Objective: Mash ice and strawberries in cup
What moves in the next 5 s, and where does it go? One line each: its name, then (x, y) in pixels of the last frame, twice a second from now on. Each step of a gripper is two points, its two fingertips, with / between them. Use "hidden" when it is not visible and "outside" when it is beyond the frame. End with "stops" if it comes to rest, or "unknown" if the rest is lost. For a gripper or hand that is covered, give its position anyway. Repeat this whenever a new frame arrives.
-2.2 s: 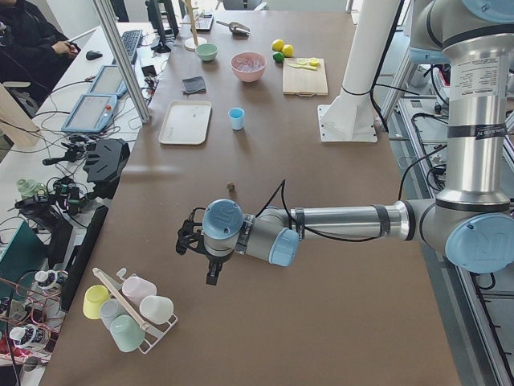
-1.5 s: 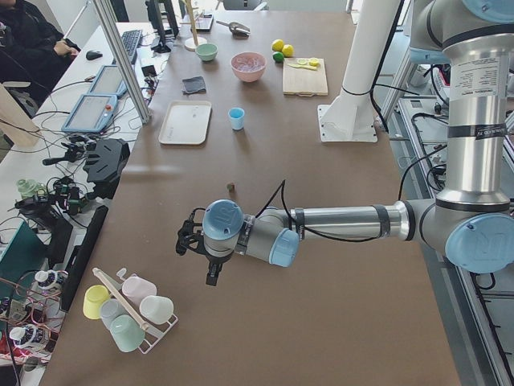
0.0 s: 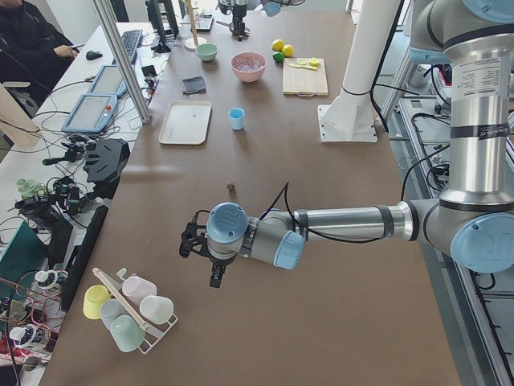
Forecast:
robot's right gripper: (238, 41)/(234, 33) (241, 58)/(237, 49) (246, 66)/(241, 57) (248, 69)/(242, 61) (247, 71)/(241, 64) (247, 73)/(242, 66) (246, 73)/(242, 67) (244, 70)/(240, 65) (239, 68)/(237, 63) (237, 79)/(236, 75) (233, 95)/(233, 90)

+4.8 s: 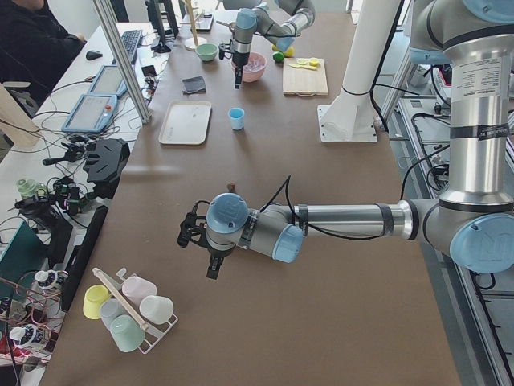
robot's right gripper: (235, 89)/(235, 84) (233, 102)/(233, 96) (231, 110)/(232, 105) (233, 111)/(234, 107) (233, 112)/(235, 107) (233, 112)/(236, 103) (239, 99)/(240, 89) (244, 73)/(242, 63) (248, 64)/(244, 54) stops

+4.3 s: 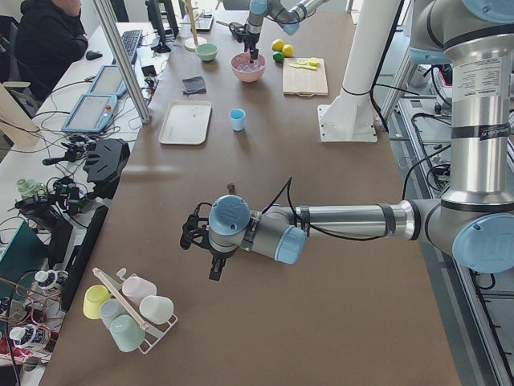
robot's right gripper: (250, 63)/(244, 53) (252, 65)/(245, 55) (252, 65)/(247, 58) (255, 65)/(251, 60) (255, 66)/(252, 62) (253, 64)/(251, 62) (243, 66)/(242, 64) (238, 84)/(237, 82) (238, 103)/(238, 101) (239, 110)/(238, 107) (236, 113)/(236, 110)

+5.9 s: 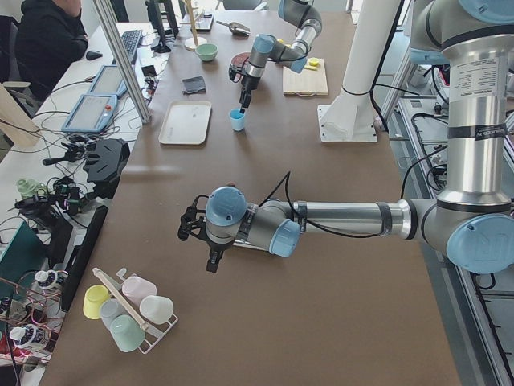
robot's left gripper: (215, 251)/(223, 225) (220, 223)/(225, 202) (228, 201)/(233, 182) (226, 188)/(231, 171) (225, 190)/(229, 174) (224, 192)/(229, 176) (225, 192)/(229, 178) (225, 187)/(227, 183) (224, 188)/(226, 181) (226, 191)/(230, 178) (231, 189)/(234, 178)
robot's right gripper: (239, 107)/(238, 97) (236, 81)/(235, 73) (236, 56)/(232, 48) (243, 36)/(237, 29) (250, 23)/(244, 16) (256, 12)/(253, 5) stops

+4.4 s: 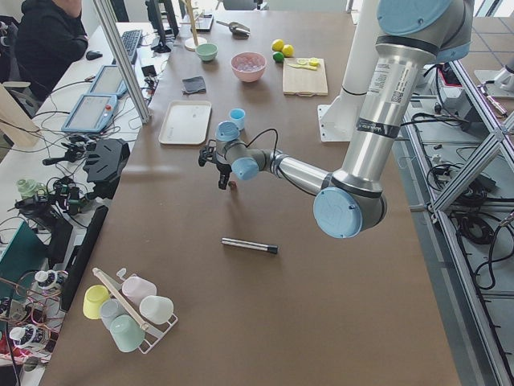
robot's left gripper: (225, 191)/(229, 178) (229, 189)/(233, 177) (233, 188)/(234, 182) (231, 162)/(233, 157) (236, 121)/(237, 116) (236, 114)/(237, 109) (237, 114)/(238, 109) (234, 128)/(235, 117) (224, 183)/(225, 168) (228, 240)/(232, 222) (225, 254)/(229, 236)

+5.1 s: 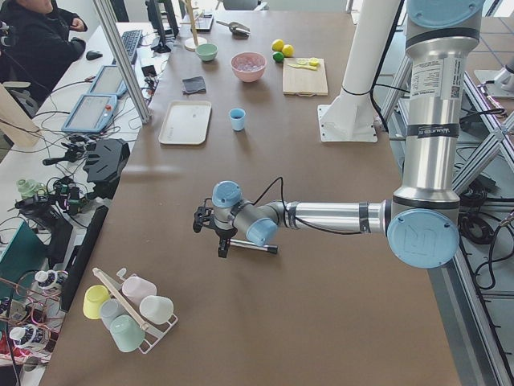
steel muddler with black tip: (250, 245) (250, 245) (250, 245) (250, 244) (245, 237) (217, 197) (188, 156) (179, 114) (198, 85) (211, 87) (224, 89)
robot's left gripper: (224, 255)/(229, 236) (228, 246)/(232, 228) (236, 249)/(240, 232) (241, 248)/(244, 239) (238, 240)/(240, 234) (217, 216)/(220, 210) (170, 169)/(174, 163) (169, 111)/(172, 106) (184, 77)/(187, 73) (204, 80)/(206, 77) (218, 90)/(219, 86)

